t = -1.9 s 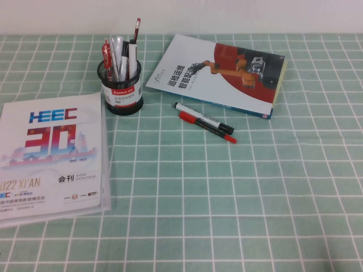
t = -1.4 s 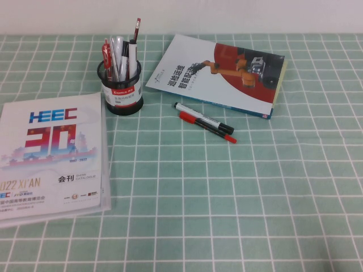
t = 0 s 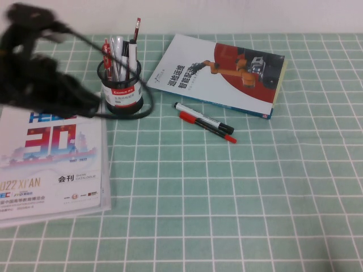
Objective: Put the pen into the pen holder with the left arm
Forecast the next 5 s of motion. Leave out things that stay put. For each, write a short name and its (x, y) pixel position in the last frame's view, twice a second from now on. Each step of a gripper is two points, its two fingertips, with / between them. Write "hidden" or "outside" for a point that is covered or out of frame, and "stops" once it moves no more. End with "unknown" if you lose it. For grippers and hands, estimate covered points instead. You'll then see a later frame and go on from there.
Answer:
red and black pen: (208, 128) (208, 128) (208, 128) (208, 128) (208, 128) (208, 128) (208, 127) (209, 127) (208, 127) (207, 129) (205, 137)
robot's left gripper: (96, 105)/(96, 105) (180, 104)/(180, 104) (200, 120)/(200, 120) (207, 126)/(207, 126) (211, 120)/(211, 122) (208, 115)/(208, 130) (207, 123)/(208, 138) (207, 126)/(208, 141) (212, 119)/(214, 134) (208, 123)/(211, 137) (205, 140)/(206, 154)

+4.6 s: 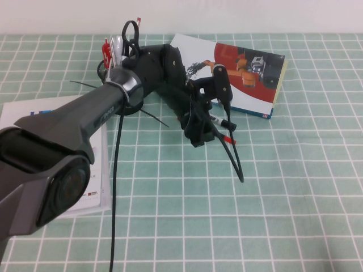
red and black pen: (206, 130) (204, 139) (202, 149) (202, 149) (202, 152) (201, 153) (205, 125) (210, 63) (142, 29) (109, 33) (107, 38)
robot's left gripper: (207, 125)/(209, 139) (203, 143)/(204, 156) (202, 135)/(202, 148) (202, 141)/(202, 153) (202, 145)/(202, 157) (201, 154)/(201, 157) (201, 137)/(202, 139) (211, 57)/(213, 60) (143, 18)/(147, 19) (100, 24)/(104, 24) (109, 38)/(112, 38)

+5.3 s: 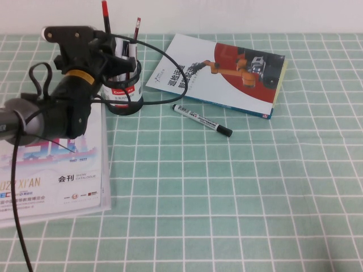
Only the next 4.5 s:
red and black pen: (109, 39) (110, 44) (110, 48) (110, 56) (109, 64) (107, 72) stops
robot's left gripper: (109, 41)/(112, 41) (110, 45)/(113, 46) (110, 51)/(113, 51) (98, 41)/(117, 41) (73, 10)/(74, 10) (20, 64)/(20, 64) (18, 136)/(18, 136) outside outside outside

